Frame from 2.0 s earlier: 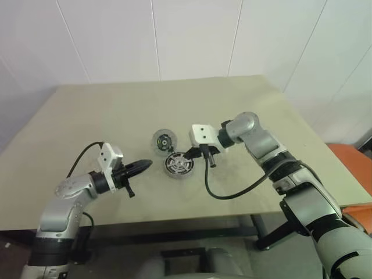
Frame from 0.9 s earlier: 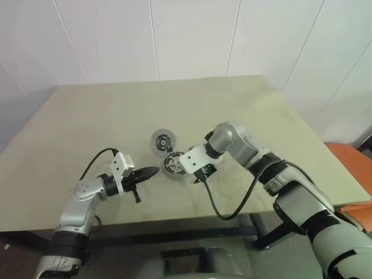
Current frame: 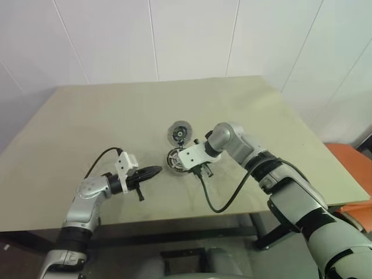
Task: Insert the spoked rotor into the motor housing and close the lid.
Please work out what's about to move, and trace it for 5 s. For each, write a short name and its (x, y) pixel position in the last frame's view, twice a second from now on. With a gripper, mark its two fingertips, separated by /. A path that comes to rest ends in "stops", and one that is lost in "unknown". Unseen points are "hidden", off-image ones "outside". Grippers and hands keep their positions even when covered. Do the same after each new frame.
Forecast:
gray motor housing: (180, 162) (189, 169) (181, 167) (179, 166) stops
round gray motor lid: (180, 134) (197, 142) hidden hidden (208, 166) (207, 166) (206, 166) (209, 166) (204, 156) (192, 152) (189, 154)
spoked rotor: (180, 159) (189, 166) (181, 166) (179, 164) stops
left gripper: (162, 169)/(160, 167) (163, 170)/(162, 168) (163, 170)/(162, 169) (164, 169)/(162, 168) (164, 168)/(162, 166) (170, 158)/(168, 156) (162, 161)/(160, 159) (159, 162)/(157, 160) (160, 160)/(158, 158) stops
right gripper: (188, 173)/(187, 151) (195, 180)/(194, 158) (179, 178)/(180, 166) (168, 167)/(169, 159) (157, 156)/(158, 152) (213, 145)/(213, 142) (253, 165)/(253, 161) (230, 173)/(231, 170) (205, 158)/(205, 155) (188, 146)/(189, 142) (189, 156)/(192, 151)

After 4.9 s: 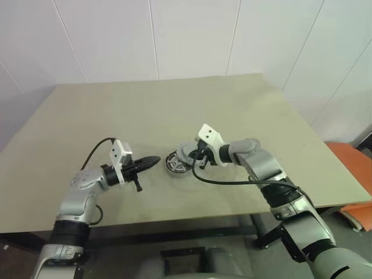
left gripper: (161, 158)/(159, 156) (161, 157)/(160, 155) (161, 155)/(160, 153) (155, 152)/(153, 150) (157, 151)/(155, 149) stops

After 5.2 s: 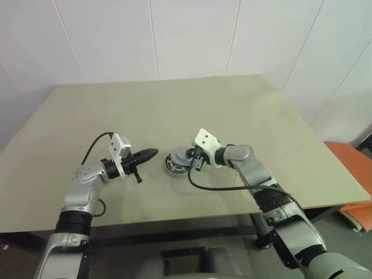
gray motor housing: (180, 164) (179, 164) (177, 166) (170, 172) (167, 173) (163, 174) (160, 175) stops
round gray motor lid: (184, 156) (184, 157) (183, 159) (177, 166) (175, 166) (171, 167) (166, 167) (163, 166) (167, 166) stops
spoked rotor: (180, 162) (179, 162) (177, 164) (170, 170) (167, 170) (163, 171) (160, 173) stops
left gripper: (159, 151)/(157, 149) (159, 152)/(157, 150) (158, 154)/(156, 152) (158, 154)/(156, 152) (158, 154)/(156, 152) (158, 153)/(156, 152) (159, 154)/(157, 152) (157, 152)/(155, 150) (152, 150)/(151, 148) stops
right gripper: (186, 155)/(188, 151) (192, 158)/(193, 148) (193, 159)/(193, 152) (188, 162)/(188, 160) (185, 163)/(186, 160) (181, 163)/(182, 161) (176, 160)/(177, 158) (172, 160)/(173, 158) (170, 152)/(172, 150) (164, 158)/(168, 153) (160, 169)/(172, 157)

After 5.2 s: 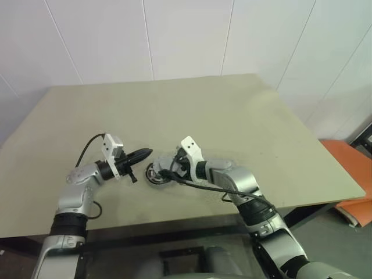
gray motor housing: (160, 174) (160, 174) (160, 175) (160, 178) (161, 179) (161, 179) (163, 179) (165, 179) (166, 180) (169, 181) (171, 181)
round gray motor lid: (167, 166) (166, 166) (164, 168) (162, 174) (162, 175) (161, 175) (163, 175) (165, 175) (166, 176) (169, 177) (171, 177)
left gripper: (153, 151)/(151, 149) (151, 150)/(149, 148) (146, 150)/(145, 149) (141, 152)/(139, 151) (142, 154)/(140, 153) (144, 158)/(142, 156) (147, 161)/(146, 159) (156, 162)/(154, 160) (163, 164)/(161, 162) (165, 166)/(163, 164) (167, 167)/(165, 165)
right gripper: (159, 174)/(173, 159) (161, 172)/(173, 158) (159, 172)/(170, 158) (159, 180)/(167, 162) (158, 182)/(166, 164) (157, 183)/(164, 164) (159, 183)/(166, 164) (161, 182)/(168, 164) (163, 183)/(170, 164) (165, 183)/(172, 165) (168, 184)/(174, 166)

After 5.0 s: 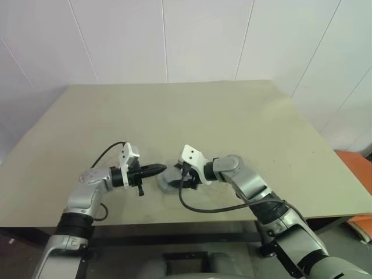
gray motor housing: (171, 181) (173, 182) (173, 182) (171, 182) (170, 182) (167, 182) (158, 182) (157, 182) (156, 180) (154, 174) (160, 164)
round gray motor lid: (171, 177) (173, 178) (173, 179) (171, 179) (170, 179) (167, 178) (158, 178) (157, 179) (155, 177) (153, 171) (159, 161)
left gripper: (167, 167)/(165, 165) (173, 173)/(172, 172) (176, 172)/(175, 170) (175, 172)/(173, 170) (173, 172)/(171, 171) (171, 173)/(169, 171) (172, 173)/(170, 171) (173, 169)/(171, 167) (171, 159)/(169, 157) (158, 138)/(156, 137) (148, 135)/(147, 134)
right gripper: (168, 184)/(174, 166) (169, 185)/(175, 166) (173, 189)/(180, 170) (173, 191)/(179, 177) (173, 191)/(177, 184) (171, 189)/(173, 187) (164, 179)/(165, 177) (165, 181)/(166, 179) (166, 178)/(166, 175) (166, 170)/(165, 165) (172, 160)/(171, 154)

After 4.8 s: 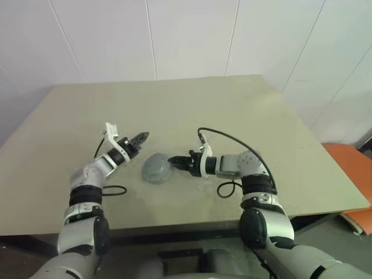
gray motor housing: (158, 170) (164, 155) (159, 147) (158, 146) (159, 144) (161, 144) (170, 152) (171, 154) (151, 142) (130, 130) (112, 125)
round gray motor lid: (156, 167) (164, 151) (158, 144) (158, 143) (159, 140) (161, 141) (170, 149) (171, 152) (151, 140) (130, 128) (112, 123)
left gripper: (149, 133)/(147, 133) (147, 139)/(147, 137) (141, 148)/(144, 135) (149, 158)/(154, 138) (148, 145)/(154, 132) (149, 145)/(153, 133) (158, 151)/(162, 143) (160, 153)/(163, 146) (141, 142)/(141, 136) (121, 132)/(120, 126) (104, 128)/(102, 123)
right gripper: (169, 165)/(168, 160) (177, 152)/(176, 146) (172, 146)/(170, 140) (171, 146)/(169, 140) (173, 144)/(171, 138) (173, 143)/(170, 136) (171, 141)/(168, 135) (171, 141)/(168, 136) (172, 148)/(171, 142) (174, 155)/(175, 148) (174, 158)/(177, 151)

